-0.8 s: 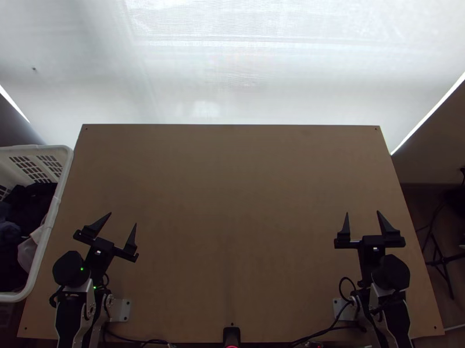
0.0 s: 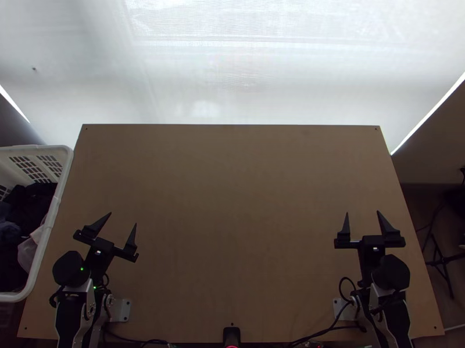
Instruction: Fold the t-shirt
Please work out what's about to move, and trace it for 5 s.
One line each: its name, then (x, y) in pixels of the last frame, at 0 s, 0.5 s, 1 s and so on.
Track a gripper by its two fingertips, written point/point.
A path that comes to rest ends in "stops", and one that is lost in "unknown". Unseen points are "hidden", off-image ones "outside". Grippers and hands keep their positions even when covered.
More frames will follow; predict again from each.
robot's left gripper: (116, 215)/(141, 228) (116, 215)/(141, 228) (116, 215)/(141, 227) (116, 215)/(141, 228) (116, 215)/(141, 228) (116, 215)/(141, 227) (116, 215)/(141, 227) (120, 216)/(144, 229) (126, 217)/(149, 232) (116, 213)/(142, 224) (59, 166)/(93, 164)
robot's right gripper: (344, 213)/(377, 210) (344, 213)/(377, 210) (344, 213)/(377, 210) (344, 213)/(377, 210) (344, 213)/(377, 210) (344, 213)/(377, 210) (344, 213)/(377, 210) (344, 213)/(377, 210) (343, 213)/(376, 210) (357, 219)/(388, 217) (381, 193)/(418, 195)

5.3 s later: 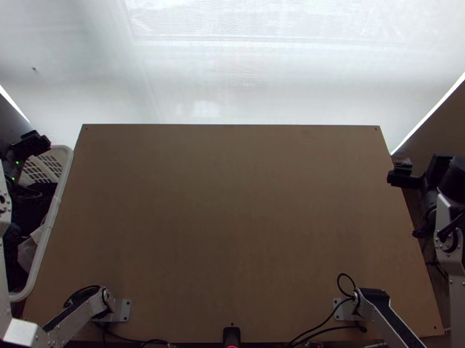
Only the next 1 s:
robot's left gripper: (1, 153)/(34, 137) outside outside/(8, 266)
robot's right gripper: (403, 158)/(445, 163) (394, 153)/(437, 146) (385, 163)/(426, 154)

